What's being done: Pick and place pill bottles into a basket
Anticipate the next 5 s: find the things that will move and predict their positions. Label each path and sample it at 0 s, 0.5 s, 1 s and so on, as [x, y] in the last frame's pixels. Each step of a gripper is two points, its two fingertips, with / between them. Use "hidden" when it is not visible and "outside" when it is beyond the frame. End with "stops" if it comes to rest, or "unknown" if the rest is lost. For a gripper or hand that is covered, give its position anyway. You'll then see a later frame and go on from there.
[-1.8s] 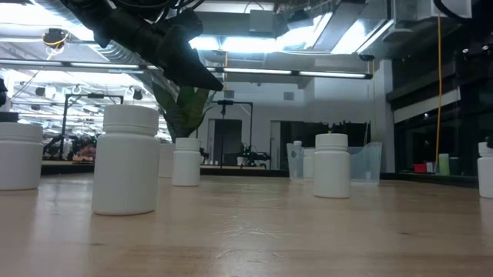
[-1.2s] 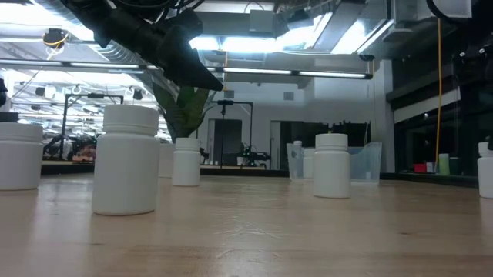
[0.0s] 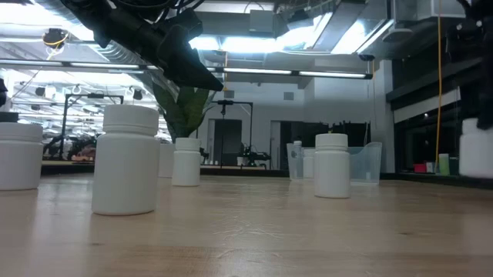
white pill bottle: [478, 148] [445, 112] [404, 83] [360, 87] [340, 99] [339, 109] [334, 125] [334, 135] hidden hidden hidden
robot's right gripper: [489, 131]/[490, 135] [453, 94]/[454, 101] [411, 67]/[414, 74] [359, 72]/[364, 76] [339, 89]/[344, 91] [340, 98]/[345, 100] [334, 116]/[339, 116] [331, 132]/[336, 131] [332, 144]/[338, 143] [331, 148]/[337, 147] [328, 152]/[334, 150]

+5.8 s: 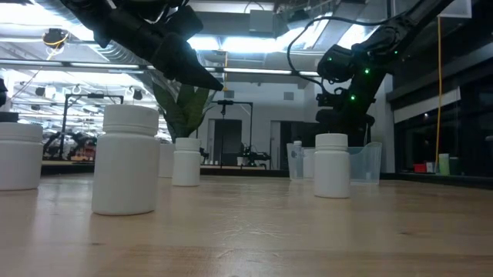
robot's left gripper: [221, 88]/[221, 88] [221, 88]/[221, 88] [221, 88]/[221, 88] [221, 88]/[221, 88] [221, 88]/[221, 88] [221, 88]/[221, 88] [229, 70]/[231, 69] [217, 76]/[211, 74] [167, 58]/[153, 47] [138, 63]/[123, 50] [140, 43]/[119, 24]
robot's right gripper: [329, 152]/[336, 150] [329, 152]/[337, 151] [329, 151]/[337, 149] [315, 124]/[321, 123] [318, 81]/[318, 81] [323, 90]/[323, 90] [318, 85]/[318, 85] stops

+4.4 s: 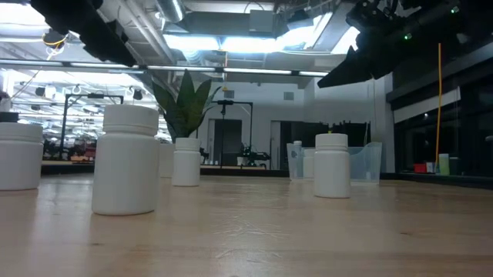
white pill bottle: [16, 156] [16, 156] [16, 156] [16, 156] [16, 156] [18, 156] [22, 157] [25, 157] [29, 157] [32, 157] [34, 157]
robot's left gripper: [134, 65]/[119, 48] [145, 44]/[127, 24] [90, 71]/[64, 51] [2, 94]/outside outside outside outside outside/[2, 185] [23, 186]/[32, 190] [42, 184]/[53, 187] [41, 184]/[52, 188]

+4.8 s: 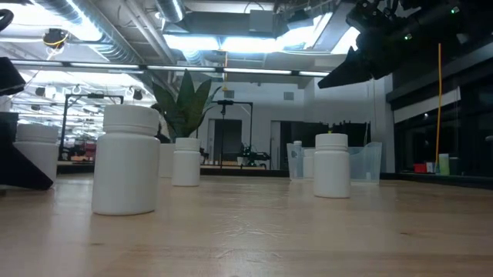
white pill bottle: [34, 157] [34, 157] [35, 157] [42, 138] [68, 96] [109, 56] [155, 43] [184, 48] [201, 62] [219, 74] [230, 69]
robot's left gripper: [41, 185]/[51, 189] [44, 184]/[51, 186] [47, 181]/[53, 184] [50, 167]/[54, 170] [81, 117]/[78, 115] [119, 72]/[112, 63] [172, 69]/[165, 61] [194, 73]/[187, 66] [208, 82]/[204, 78] [228, 100]/[225, 97] [236, 86]/[234, 82]
robot's right gripper: [318, 86]/[318, 86] [318, 86]/[318, 86] [318, 86]/[318, 86] [318, 86]/[318, 86] [318, 86]/[318, 86] [317, 86]/[317, 86] [317, 86]/[317, 86] [317, 86]/[317, 86] [309, 66]/[309, 66] [302, 52]/[302, 59] [262, 43]/[264, 52]

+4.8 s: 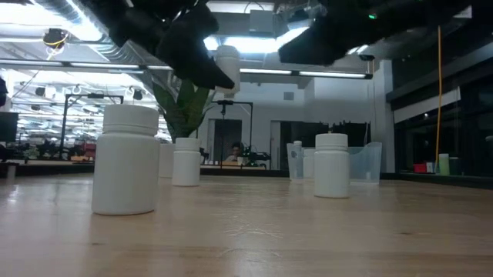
white pill bottle: [227, 70] [235, 68] [242, 67] [246, 61] [247, 60] [249, 62] [252, 68] [276, 67] [320, 78] [347, 96] [360, 109]
robot's left gripper: [234, 90]/[232, 87] [238, 82]/[236, 78] [248, 89]/[245, 87] [253, 79]/[251, 76] [255, 79]/[252, 76] [254, 80]/[251, 76] [241, 71]/[236, 66] [213, 44]/[211, 43] [194, 60]/[194, 60] [194, 64]/[194, 64] [193, 67]/[193, 67]
robot's right gripper: [278, 53]/[280, 60] [254, 38]/[256, 49] [240, 38]/[243, 50] [242, 42]/[244, 53] [242, 44]/[244, 52] [243, 46]/[244, 52] [246, 53]/[247, 58] [265, 43]/[267, 46] [312, 66]/[318, 68] [341, 87]/[349, 87] [350, 100]/[360, 99]

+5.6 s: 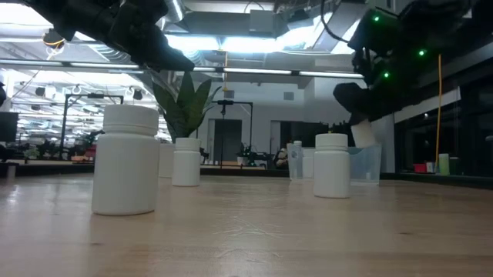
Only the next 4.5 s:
white pill bottle: [362, 132] [358, 137] [359, 143] [360, 149] [359, 153] [358, 157] [358, 158] [357, 159] stops
robot's right gripper: [352, 124]/[362, 123] [347, 130]/[357, 130] [351, 138]/[361, 138] [352, 143]/[362, 142] [351, 145]/[361, 144] [349, 150]/[359, 149] [346, 150]/[358, 149] [346, 151]/[358, 149] [346, 151]/[359, 149] [340, 144]/[352, 141]

